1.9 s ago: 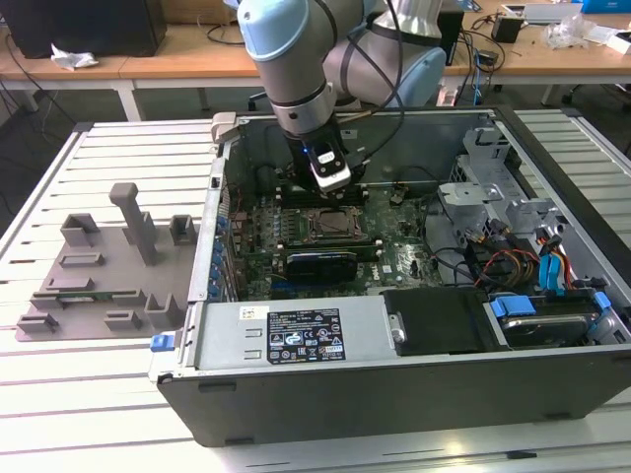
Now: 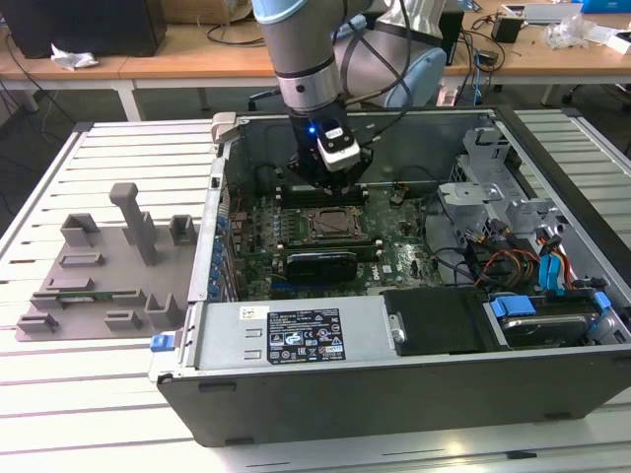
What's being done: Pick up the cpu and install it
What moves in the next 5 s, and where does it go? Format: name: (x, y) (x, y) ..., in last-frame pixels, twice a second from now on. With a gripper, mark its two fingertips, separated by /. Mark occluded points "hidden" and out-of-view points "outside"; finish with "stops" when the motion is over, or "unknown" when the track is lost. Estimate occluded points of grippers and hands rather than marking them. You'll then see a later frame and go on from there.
gripper: (341, 207)/(341, 207) (340, 211)/(340, 211) (339, 211)/(339, 211) (339, 213)/(338, 213) (339, 219)/(339, 219) (335, 221)/(335, 221) (335, 221)/(335, 221) (336, 220)/(335, 220) stops

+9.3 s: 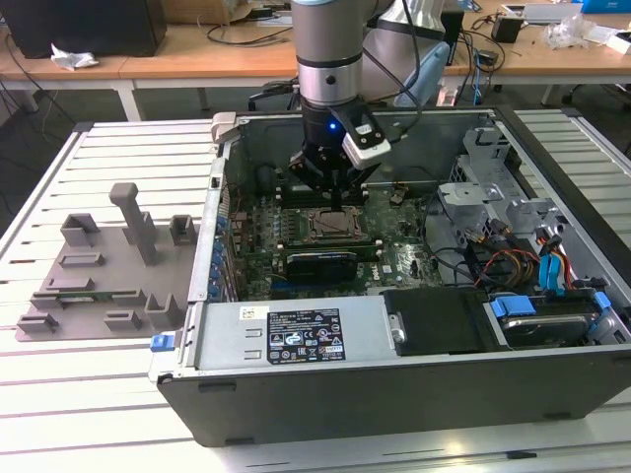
gripper: (337, 212)/(337, 212) (338, 216)/(337, 216) (339, 223)/(338, 223) (340, 229)/(340, 229) (338, 231)/(337, 231) (330, 233)/(330, 233) (328, 236)/(328, 236) stops

